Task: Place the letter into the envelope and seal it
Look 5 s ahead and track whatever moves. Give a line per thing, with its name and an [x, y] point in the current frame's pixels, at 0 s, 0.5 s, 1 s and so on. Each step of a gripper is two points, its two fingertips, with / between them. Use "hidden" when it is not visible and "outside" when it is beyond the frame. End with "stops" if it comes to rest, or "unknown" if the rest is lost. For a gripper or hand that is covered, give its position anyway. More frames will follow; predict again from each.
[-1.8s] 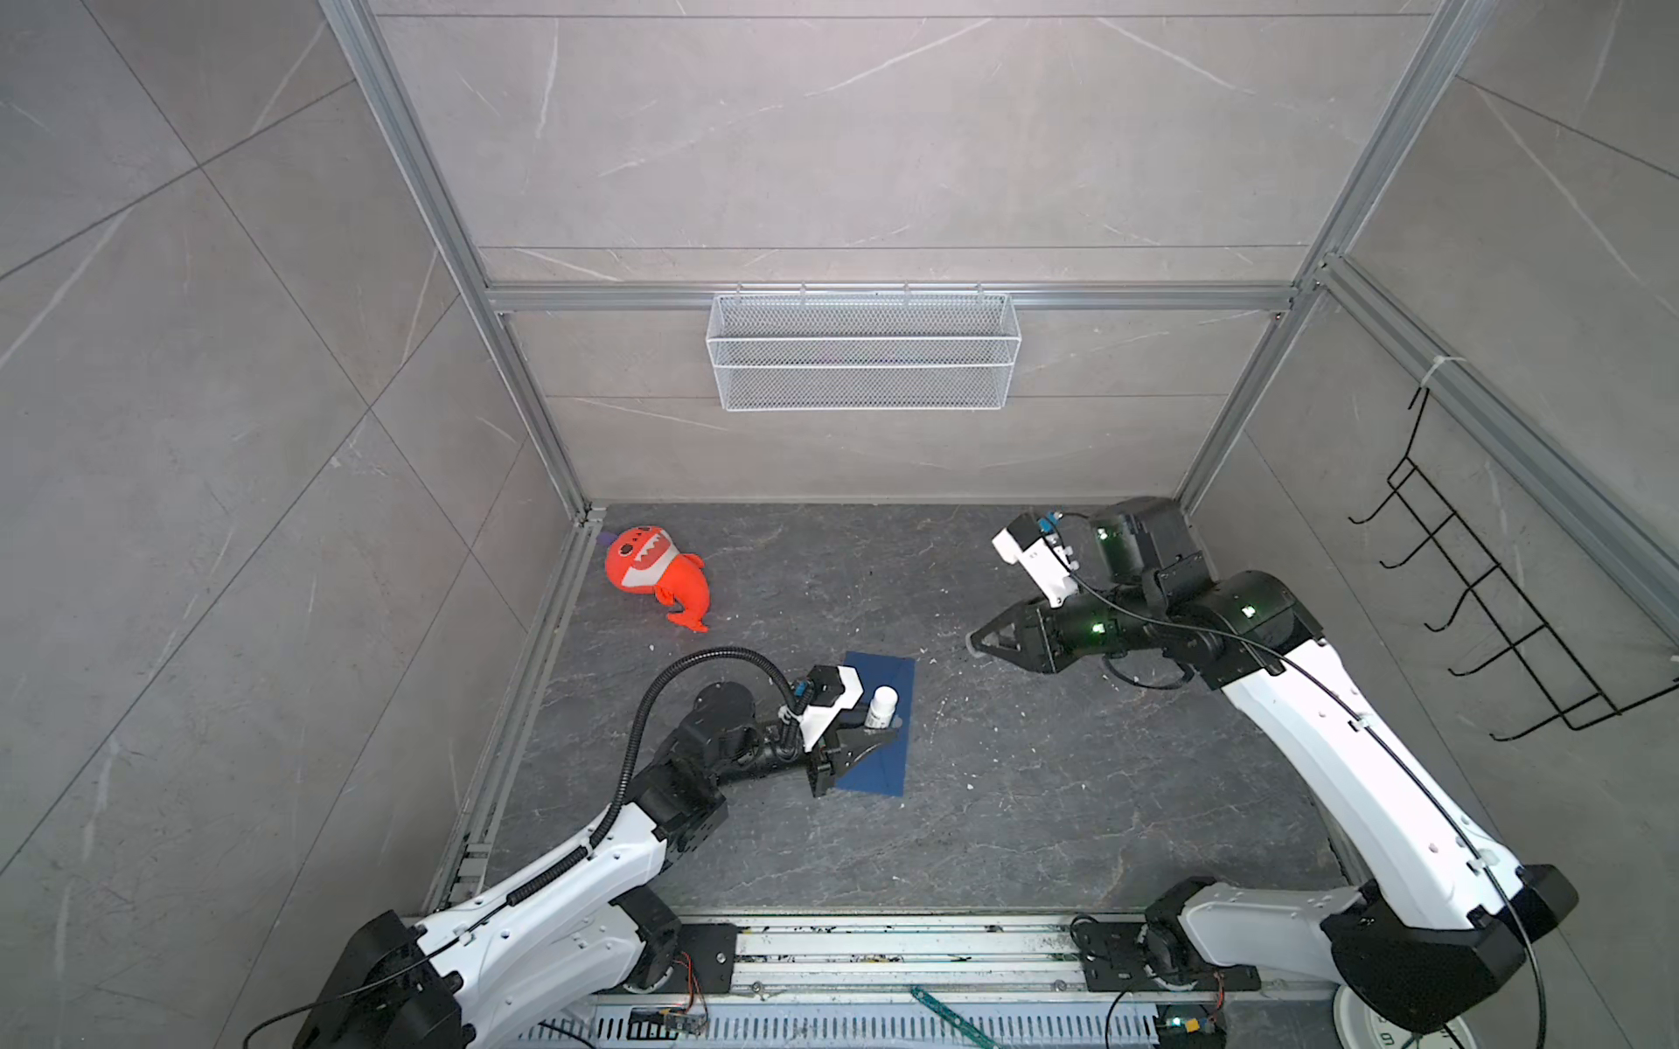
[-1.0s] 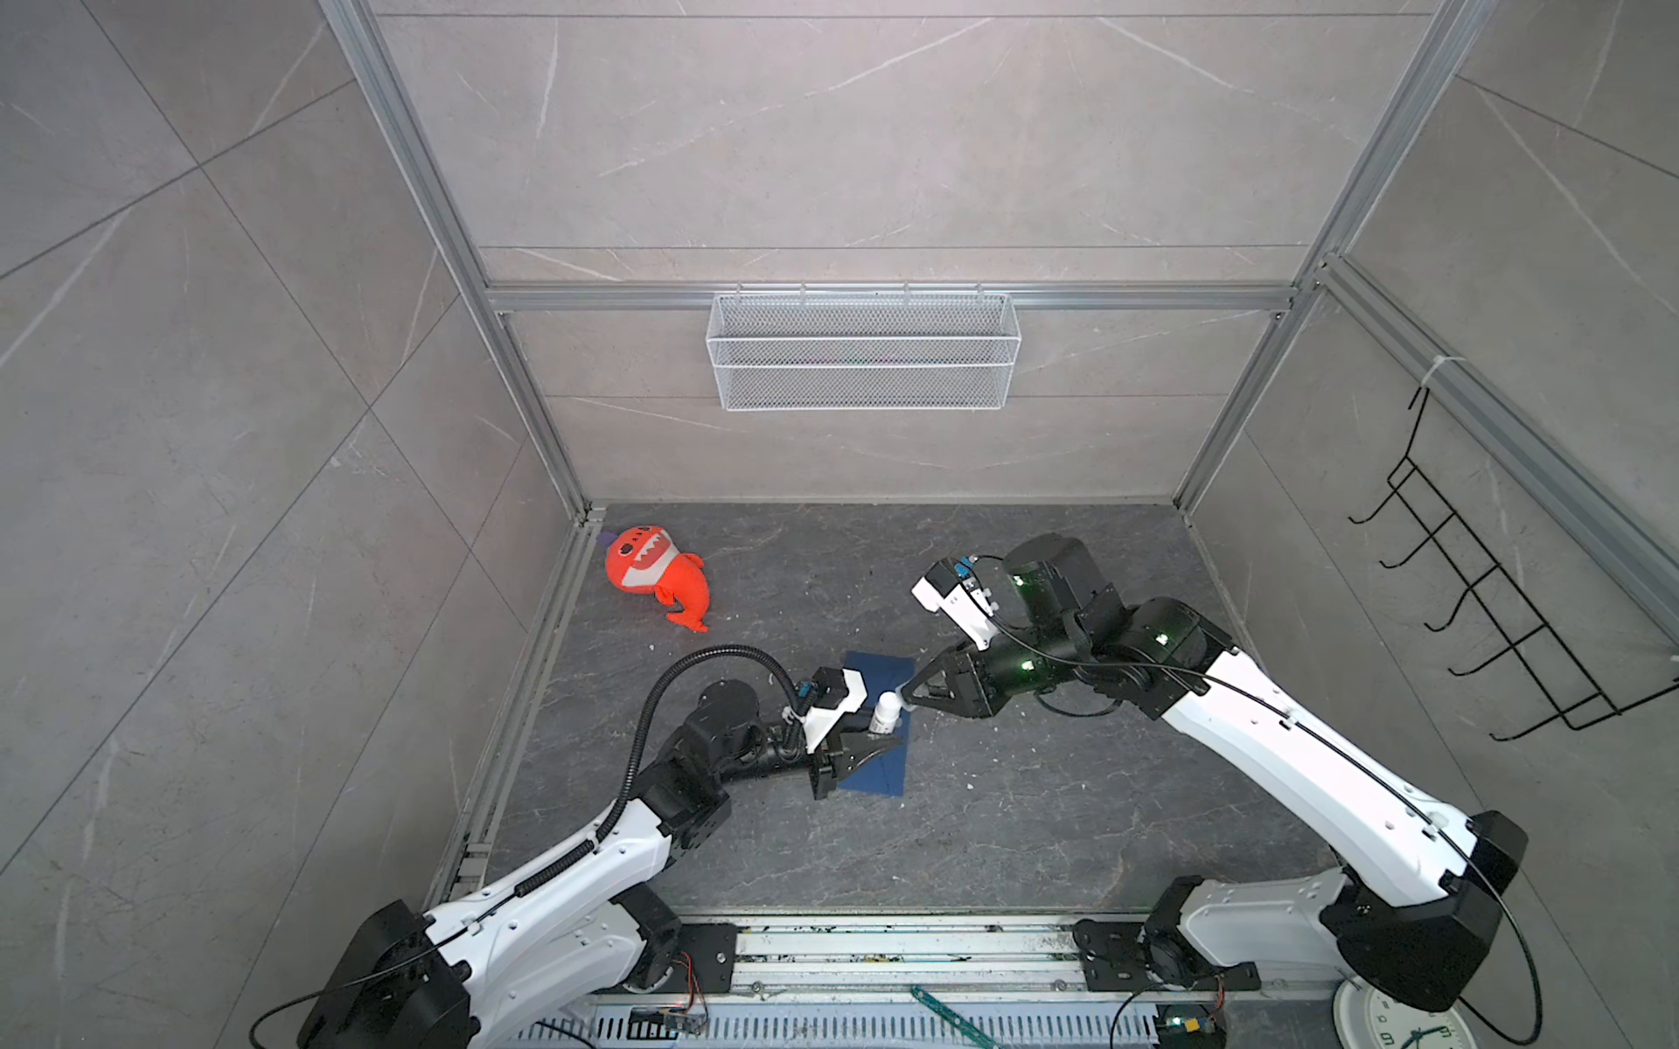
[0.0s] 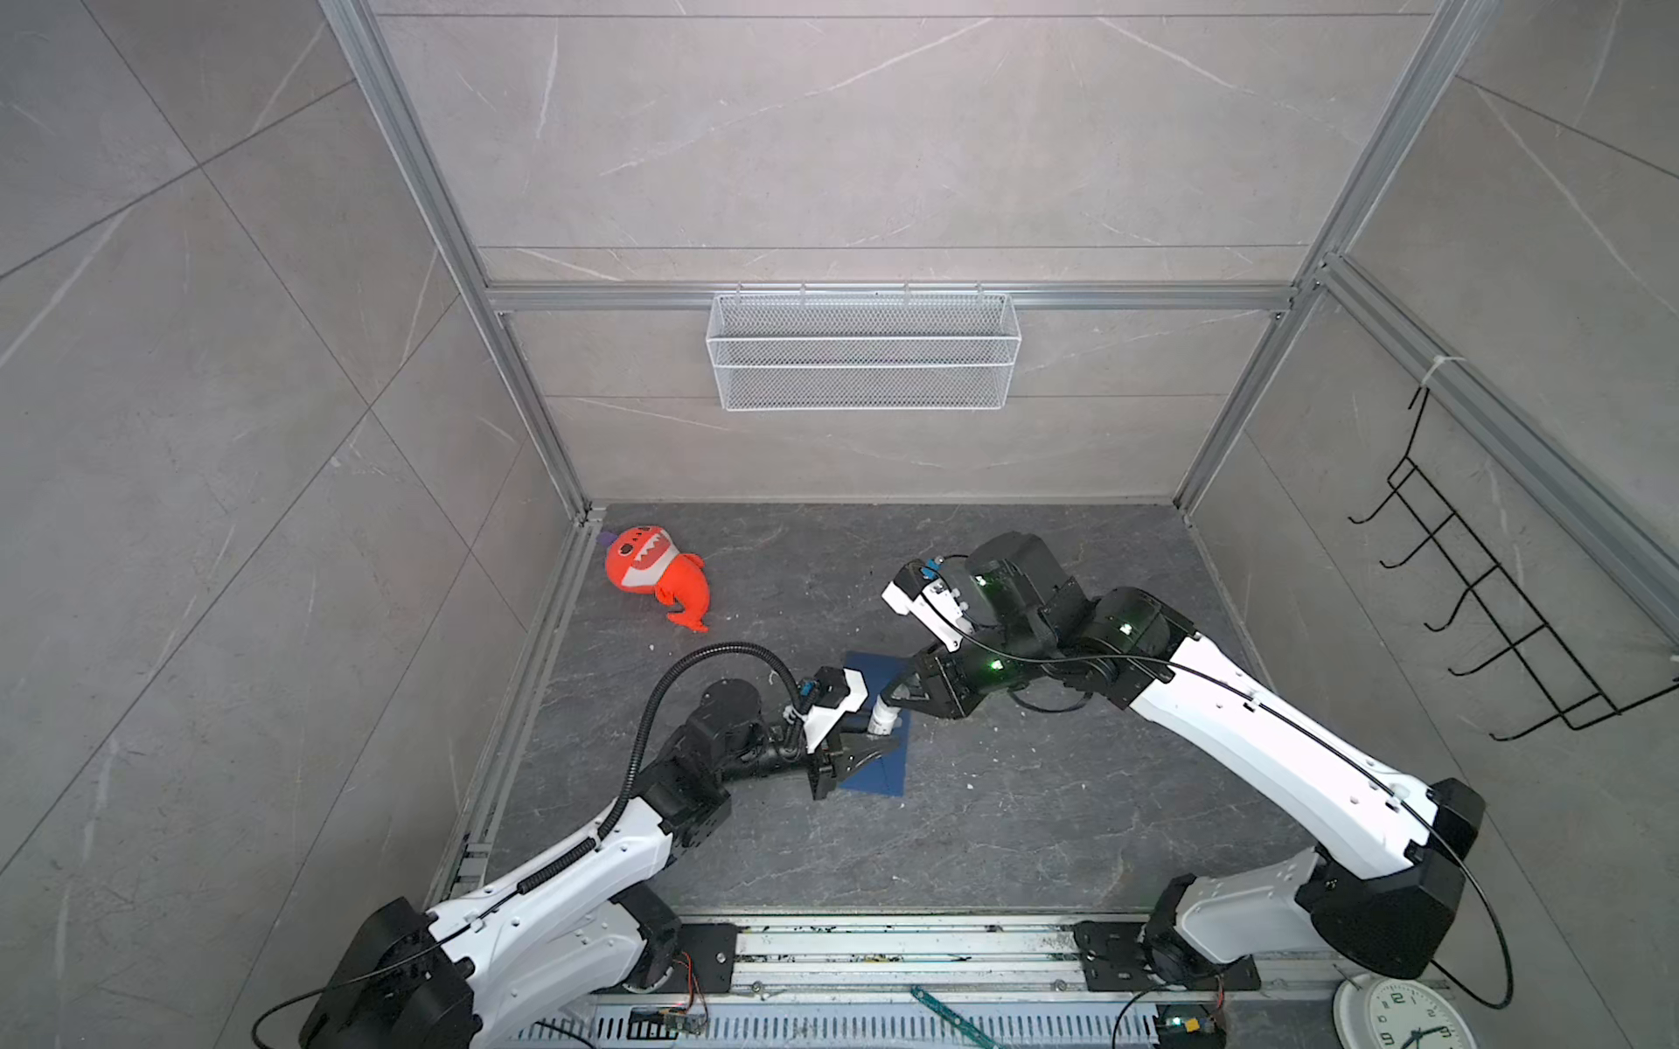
white glue stick: [879, 726] [877, 739] [875, 753] [871, 764] [867, 767] [866, 765] [866, 758] [860, 732] [830, 678] [775, 627] [772, 668]
robot's left gripper: [892, 723]/[897, 739] [893, 731]/[897, 746] [890, 742]/[895, 757] [879, 769]/[884, 783] [877, 769]/[882, 783] [875, 764]/[881, 778] [875, 758]/[881, 773] [880, 720]/[887, 736] [841, 679]/[853, 689] [772, 631]/[786, 633] [772, 672]/[785, 672]
robot's right gripper: [885, 698]/[894, 690] [882, 709]/[892, 699] [878, 729]/[888, 717] [869, 760]/[879, 749] [866, 758]/[876, 747] [864, 753]/[874, 742] [865, 749]/[875, 738] [863, 730]/[891, 701] [933, 690]/[992, 644] [946, 682]/[1012, 646] [959, 684]/[1028, 651]

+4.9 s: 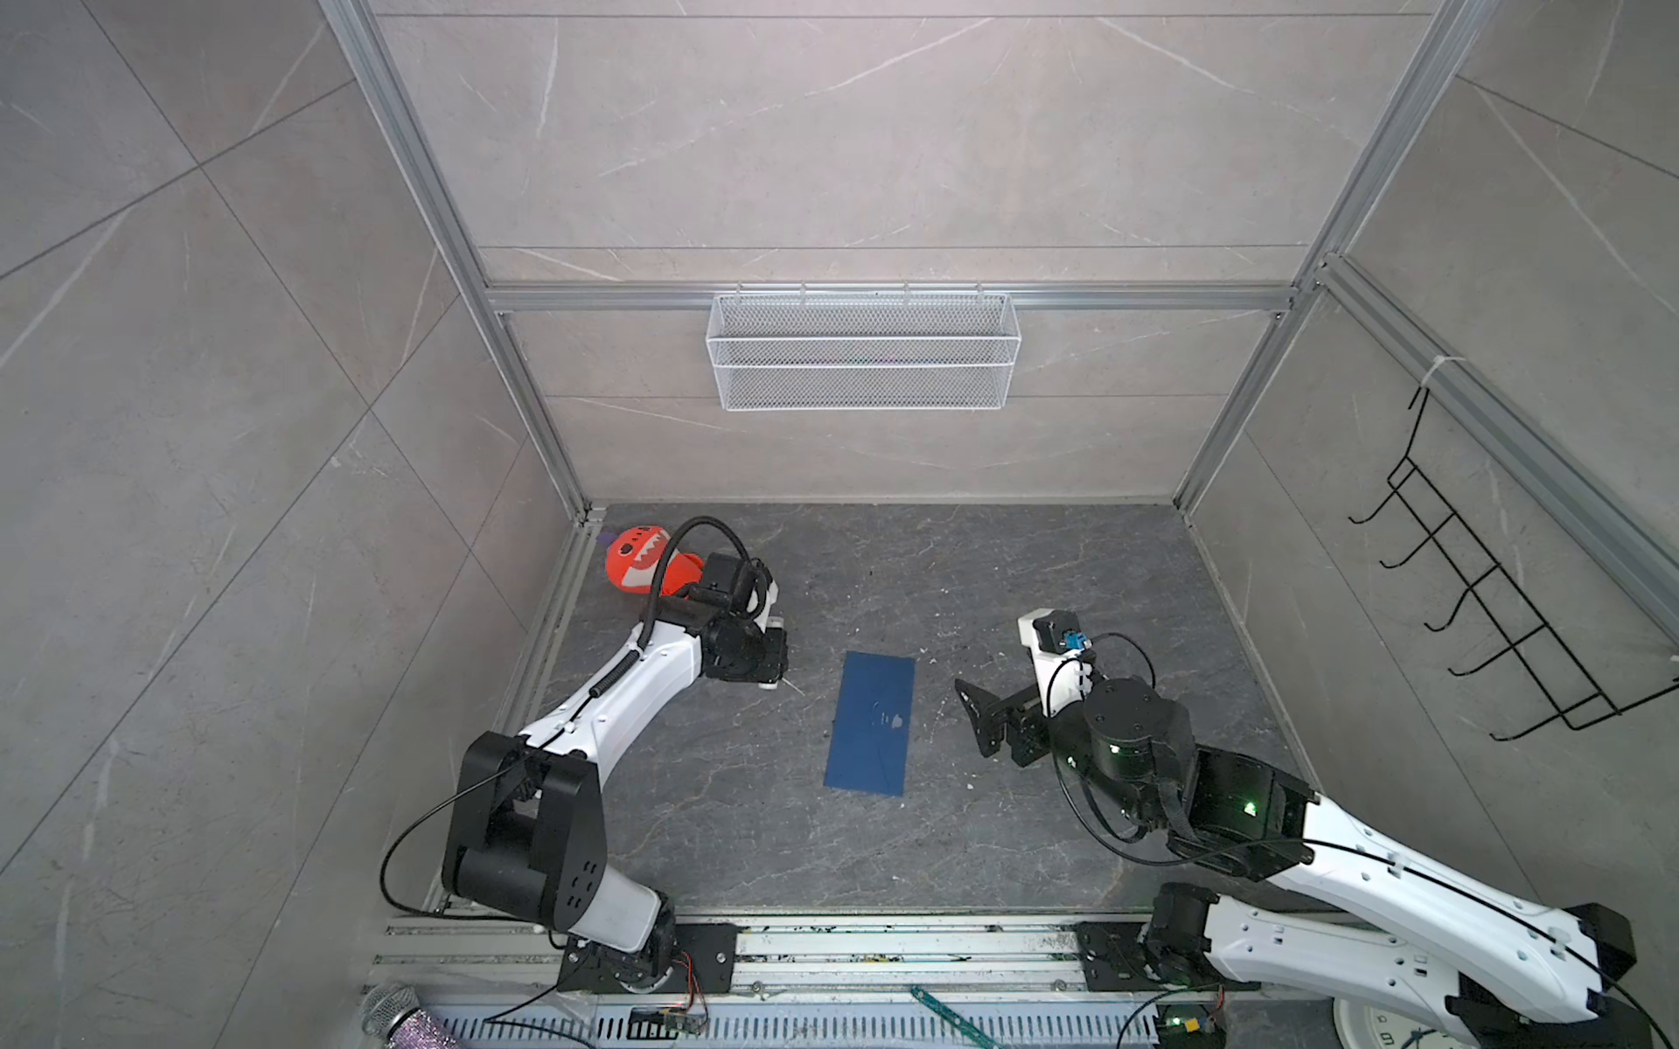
white glue stick: [771, 658] [775, 685] [780, 696] stops
robot's left gripper: [772, 661]/[785, 661] [774, 696]/[787, 696] [777, 705]/[791, 704] [779, 702]/[800, 700] [773, 697]/[804, 693] [669, 646]/[739, 641] [618, 709]/[686, 694] [612, 681]/[680, 668] [614, 684]/[681, 672] [626, 685]/[694, 677] [642, 663]/[705, 662]
robot's right gripper: [958, 682]/[1026, 649] [960, 686]/[1028, 654] [961, 691]/[1029, 658] [962, 691]/[1030, 659] [963, 691]/[1031, 659] [1026, 657]/[1099, 652] [1072, 653]/[1141, 668] [1075, 645]/[1142, 655] [1055, 638]/[1118, 639] stops

